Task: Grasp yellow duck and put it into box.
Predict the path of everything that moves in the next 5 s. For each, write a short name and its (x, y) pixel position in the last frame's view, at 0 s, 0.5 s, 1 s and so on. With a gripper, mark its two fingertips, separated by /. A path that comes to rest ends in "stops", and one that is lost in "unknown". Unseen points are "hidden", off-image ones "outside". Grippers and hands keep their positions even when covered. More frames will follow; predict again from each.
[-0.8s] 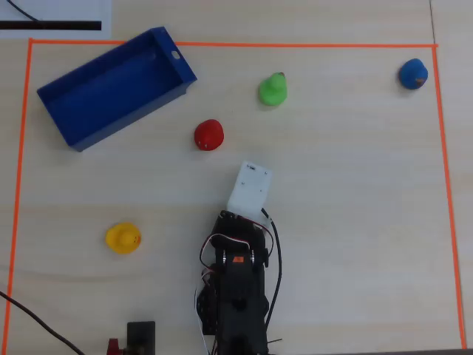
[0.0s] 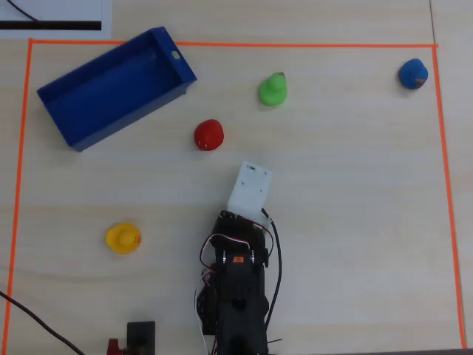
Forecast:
gripper: (236, 218)/(235, 218) (236, 218)/(235, 218) (236, 218)/(235, 218) (236, 218)/(235, 218) (235, 218)/(225, 214) (241, 224)/(214, 216) (213, 192)/(155, 178) (155, 226)/(95, 232) (164, 232)/(110, 239) (154, 237)/(101, 242) (156, 238)/(114, 240)

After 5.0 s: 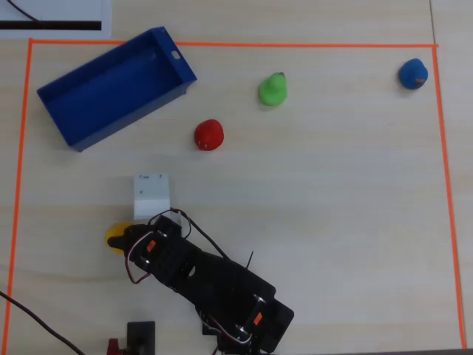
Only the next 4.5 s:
yellow rubber duck: (123, 238) (137, 231) (123, 174) (108, 117) (104, 101) (105, 110) stops
gripper: (156, 238)/(114, 240) (147, 231)/(141, 230) (165, 140)/(161, 138) (117, 111)/(112, 108) (114, 102)/(107, 98) (150, 81)/(120, 59) (231, 160)/(231, 160) (232, 215)/(232, 215) stops

